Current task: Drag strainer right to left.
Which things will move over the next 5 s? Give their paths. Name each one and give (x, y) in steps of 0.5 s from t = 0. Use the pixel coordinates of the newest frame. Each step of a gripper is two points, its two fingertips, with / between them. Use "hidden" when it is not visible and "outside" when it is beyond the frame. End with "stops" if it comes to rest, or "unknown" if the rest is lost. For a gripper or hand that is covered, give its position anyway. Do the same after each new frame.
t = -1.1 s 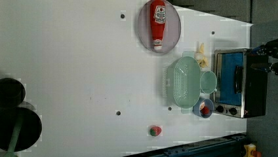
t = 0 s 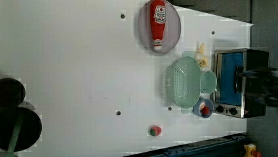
green oval strainer: (185, 82) (185, 82) (185, 82) (183, 82) (178, 81) (168, 82) (155, 85) (145, 82) (136, 76) (126, 76) (119, 78)
black robot gripper: (238, 75)/(243, 95) (188, 84)/(197, 101) (179, 72)/(183, 90) (174, 72)/(174, 92) (168, 72)/(169, 93) (157, 71)/(157, 94) (142, 75)/(144, 99) (132, 70)/(131, 93) (120, 63)/(119, 87) (109, 64)/(110, 88) (106, 71)/(109, 95)

